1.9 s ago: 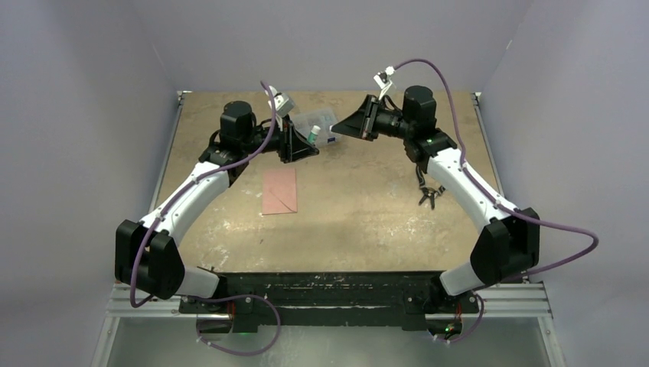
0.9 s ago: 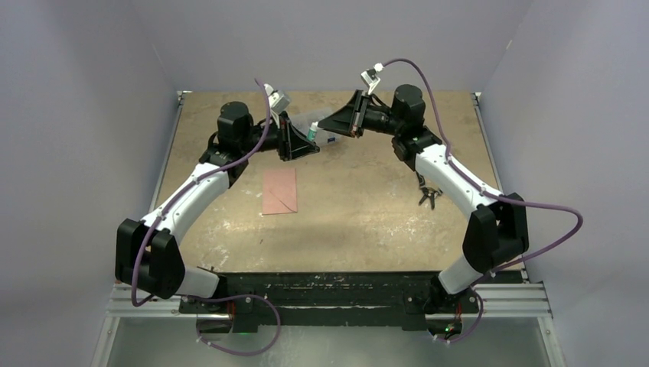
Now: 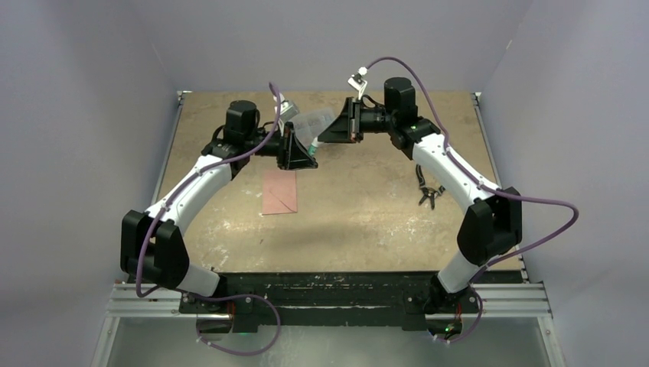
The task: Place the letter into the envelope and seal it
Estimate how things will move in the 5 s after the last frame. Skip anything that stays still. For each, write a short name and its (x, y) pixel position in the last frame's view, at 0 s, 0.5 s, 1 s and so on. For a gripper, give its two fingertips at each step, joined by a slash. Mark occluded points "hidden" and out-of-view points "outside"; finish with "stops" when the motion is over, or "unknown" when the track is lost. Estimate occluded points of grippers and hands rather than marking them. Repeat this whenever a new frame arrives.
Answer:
green and white glue stick: (311, 150) (311, 157) (310, 161) (309, 175) (305, 182) (307, 170) (310, 155) (311, 153) (312, 155) (313, 162) (312, 165)
white glue cap: (315, 141) (314, 149) (314, 153) (314, 168) (311, 177) (314, 164) (317, 146) (317, 145) (316, 145) hidden hidden
robot's left gripper: (318, 161)/(319, 164) (316, 168)/(317, 171) (315, 172)/(316, 175) (310, 185)/(311, 188) (307, 189)/(308, 193) (313, 168)/(315, 172) (315, 159)/(317, 163) (315, 155)/(317, 160) (317, 155)/(319, 160) (315, 166)/(318, 170) (314, 171)/(317, 173)
robot's right gripper: (318, 139)/(319, 139) (316, 146)/(318, 146) (316, 151)/(317, 151) (316, 169)/(318, 169) (312, 179)/(313, 179) (307, 169)/(320, 168) (314, 136)/(327, 136) (315, 139)/(321, 139) (317, 143)/(319, 143) (315, 155)/(317, 155) (315, 161)/(318, 160)

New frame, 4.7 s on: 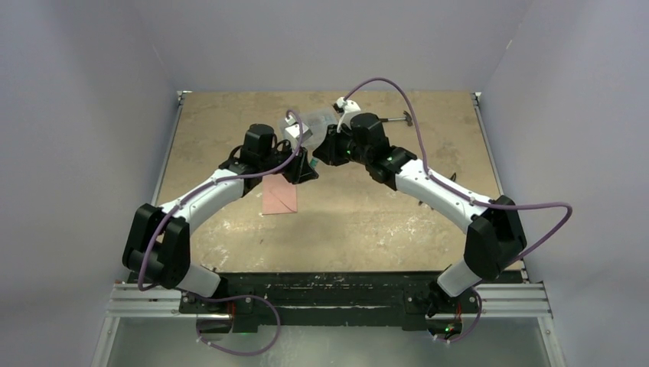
green and white glue stick: (312, 164) (312, 165) (312, 163) (308, 145) (304, 143) (304, 145) (305, 149) (303, 151) stops
robot's left gripper: (314, 168)/(317, 171) (314, 170)/(317, 173) (314, 171)/(317, 173) (309, 150)/(311, 154) (307, 150)/(309, 154) (308, 148)/(310, 152) (307, 153)/(309, 158) stops
robot's right gripper: (315, 159)/(318, 158) (314, 161)/(317, 160) (312, 159)/(315, 158) (312, 127)/(326, 129) (313, 127)/(323, 129) (313, 142)/(317, 141) (308, 126)/(325, 122) (311, 145)/(319, 143) (306, 150)/(317, 149) (306, 143)/(317, 142) (312, 145)/(312, 145)

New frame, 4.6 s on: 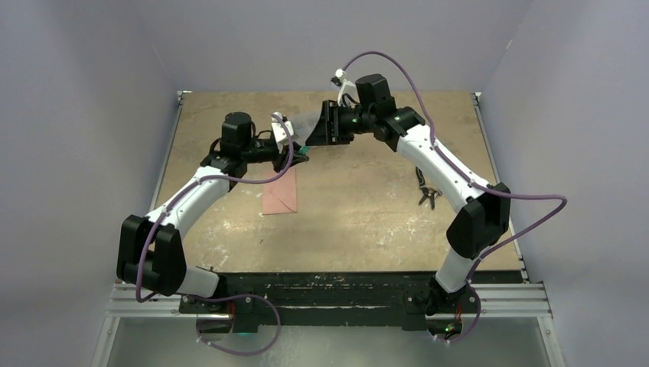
green and white glue stick: (302, 151) (301, 153) (301, 153) (301, 153) (301, 153) (299, 152) (301, 148) (299, 149) hidden (281, 155) (283, 156)
white glue cap: hidden hidden hidden hidden hidden hidden (308, 141) (306, 141) hidden (283, 163) (286, 164)
robot's left gripper: (307, 152)/(309, 157) (306, 153)/(307, 158) (302, 161)/(304, 166) (302, 162)/(304, 167) (303, 156)/(306, 161) (303, 155)/(306, 159) (308, 150)/(310, 155) (304, 151)/(307, 155) (283, 169)/(287, 169) (283, 159)/(287, 157) (283, 159)/(291, 156)
robot's right gripper: (307, 142)/(316, 142) (311, 146)/(312, 146) (306, 157)/(307, 157) (305, 161)/(307, 161) (305, 159)/(307, 159) (304, 149)/(306, 149) (297, 132)/(314, 133) (320, 132)/(338, 137) (338, 148)/(356, 155) stops

